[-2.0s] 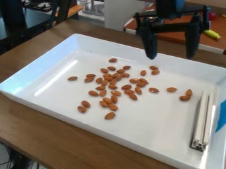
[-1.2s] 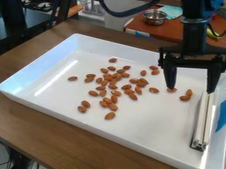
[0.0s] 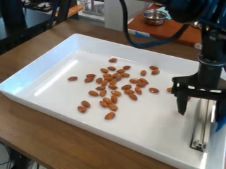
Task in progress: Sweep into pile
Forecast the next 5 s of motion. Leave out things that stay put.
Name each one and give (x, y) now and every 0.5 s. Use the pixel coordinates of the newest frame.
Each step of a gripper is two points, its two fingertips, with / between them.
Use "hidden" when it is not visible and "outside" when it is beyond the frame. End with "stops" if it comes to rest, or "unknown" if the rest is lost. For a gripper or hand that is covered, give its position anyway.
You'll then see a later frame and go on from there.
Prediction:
silver aluminium bar: (203, 120) (202, 119) (179, 105) (151, 94) (125, 84) (105, 77) (96, 69) (106, 71) (158, 75) (184, 86) (184, 101)
brown almonds: (121, 85) (121, 85) (120, 85) (114, 85) (106, 83) (96, 79) (90, 76) (88, 74) stops
black robot gripper: (182, 115)/(219, 122) (190, 117)/(212, 120) (172, 104)/(189, 106) (145, 92)/(160, 96) (121, 82)/(135, 86) (103, 74)/(115, 78) (93, 67)/(104, 71) (102, 69)/(115, 72) (150, 73)/(166, 74) (176, 87)/(194, 88) (176, 100)/(194, 102)

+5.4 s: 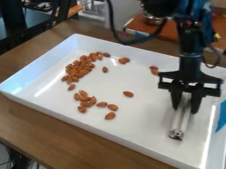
silver aluminium bar: (183, 112) (160, 103) (134, 94) (108, 87) (101, 84) (99, 77) (98, 67) (110, 57) (159, 52) (139, 90) (124, 109)
brown almonds: (88, 74) (88, 74) (88, 74) (86, 73) (85, 73) (83, 72) (79, 72) (76, 71) stops
black robot gripper: (176, 110)/(194, 114) (154, 100)/(170, 104) (130, 90)/(144, 95) (105, 83)/(119, 87) (98, 80)/(111, 84) (96, 74)/(109, 78) (94, 65)/(108, 68) (104, 57)/(120, 58) (151, 54)/(170, 52) (135, 88)/(152, 90) (120, 106)/(136, 110)

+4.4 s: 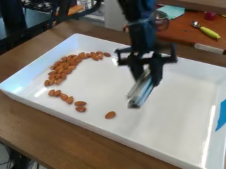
silver aluminium bar: (142, 86) (127, 105) (119, 102) (81, 90) (59, 78) (94, 81) (129, 83) (165, 86) (153, 76) (129, 62) (124, 56)
brown almonds: (76, 71) (76, 71) (76, 71) (73, 71) (68, 70) (68, 70) (68, 70) (68, 70) (70, 67) (74, 64) (76, 62)
white rectangular tray: (125, 95) (125, 95) (125, 95) (125, 95) (125, 95) (125, 95) (125, 95) (125, 95) (128, 93) (131, 90) (132, 89)
black robot gripper: (138, 84)/(155, 86) (123, 102)/(139, 106) (115, 97)/(130, 101) (81, 85)/(93, 89) (59, 73)/(71, 77) (92, 77)/(105, 80) (124, 81)/(139, 83) (157, 84)/(173, 86) (145, 75)/(160, 76) (123, 63)/(136, 63) (118, 57)/(132, 58)

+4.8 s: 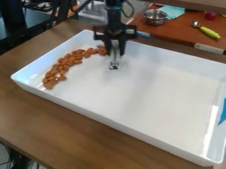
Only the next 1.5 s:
silver aluminium bar: (114, 54) (138, 59) (162, 64) (186, 70)
black robot gripper: (109, 55)/(122, 56) (132, 60)/(146, 61) (154, 65)/(171, 65) (177, 69)/(196, 70)

